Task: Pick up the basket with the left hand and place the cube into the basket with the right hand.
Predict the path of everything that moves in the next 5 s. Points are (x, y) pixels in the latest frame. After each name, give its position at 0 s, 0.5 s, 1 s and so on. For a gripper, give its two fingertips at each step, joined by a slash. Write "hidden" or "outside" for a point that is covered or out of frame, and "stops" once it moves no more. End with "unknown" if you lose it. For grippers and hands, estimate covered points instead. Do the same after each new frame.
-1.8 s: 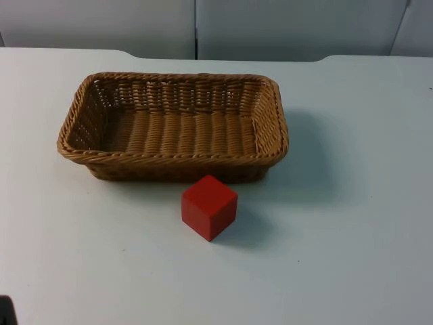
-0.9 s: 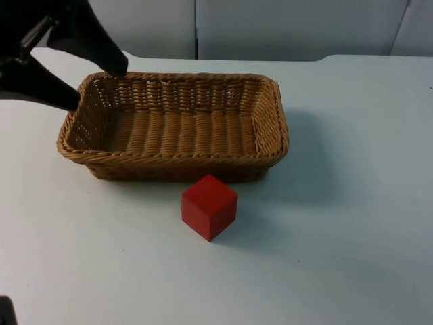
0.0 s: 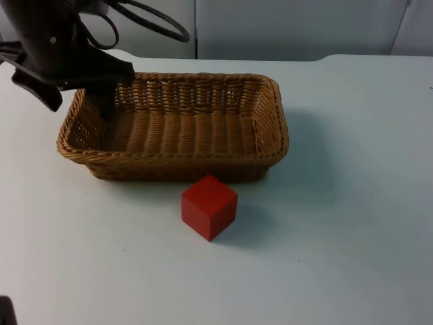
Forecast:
brown wicker basket: (173, 126) (174, 125) (170, 119) (181, 84) (187, 44) (190, 34) (190, 35) (184, 45) (170, 62) (163, 66) (163, 65)
left gripper: (56, 108)/(107, 116) (62, 113)/(108, 125) (74, 93)/(86, 98) (79, 46)/(91, 51) outside outside outside outside outside outside outside

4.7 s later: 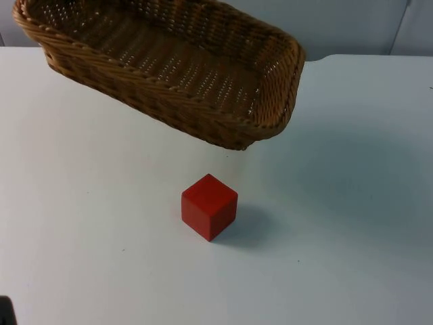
right gripper: outside outside outside outside outside outside outside (265, 112)/(312, 92) (242, 159)/(288, 122) (218, 208)/(264, 162) (202, 247)/(248, 206)

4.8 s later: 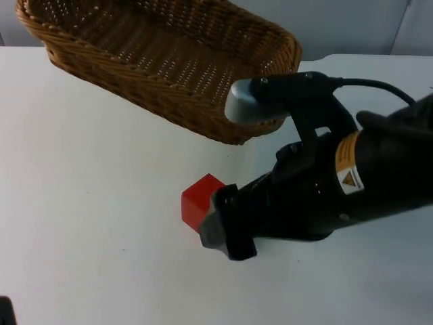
brown wicker basket: (163, 60) (163, 59) (163, 55) (164, 51) (164, 47) stops
red cube: (209, 207) (209, 207) (209, 207) (209, 207) (209, 207) (209, 207) (209, 207) (209, 207) (209, 204) (147, 169) (81, 61)
right gripper: (203, 239)/(249, 195) (200, 259)/(248, 222) (205, 251)/(249, 216) (210, 243)/(251, 211) (215, 235)/(252, 205) (209, 221)/(245, 194) (202, 206)/(238, 183) (193, 209)/(232, 185) (195, 215)/(226, 192) (136, 184)/(166, 158) (71, 77)/(103, 49)

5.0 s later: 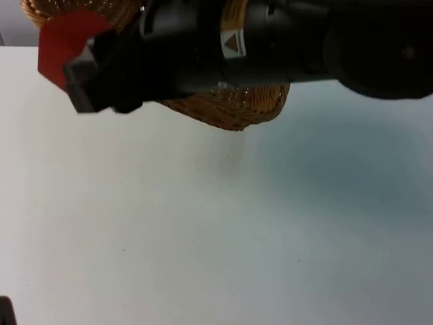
brown wicker basket: (164, 46) (164, 35) (163, 36) (162, 36) (160, 37) (160, 39) (160, 40) (160, 40) (160, 40) (170, 47) (198, 83)
red cube: (76, 54) (162, 14) (186, 28) (209, 42) (232, 57) (234, 74) (234, 77) (234, 77) (234, 77) (245, 81) (273, 109)
right gripper: (66, 70)/(99, 42) (152, 20)/(181, 1) (173, 36)/(203, 16) (193, 52)/(225, 32) (212, 64)/(246, 44) (210, 34)/(248, 19) outside outside outside outside outside

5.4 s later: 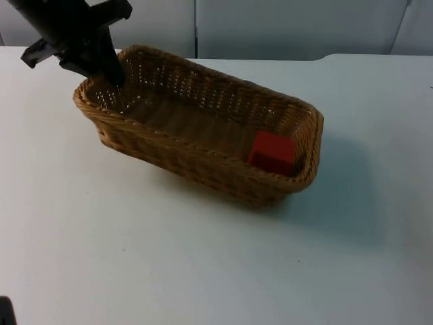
brown wicker basket: (201, 126) (216, 147) (220, 173) stops
red cube: (272, 156) (288, 174) (291, 198) stops
left gripper: (107, 81)/(120, 84) (122, 101)/(135, 104) (118, 137)/(131, 142) (108, 160)/(126, 165) (104, 134)/(143, 127) (55, 58)/(84, 53) outside outside outside outside outside

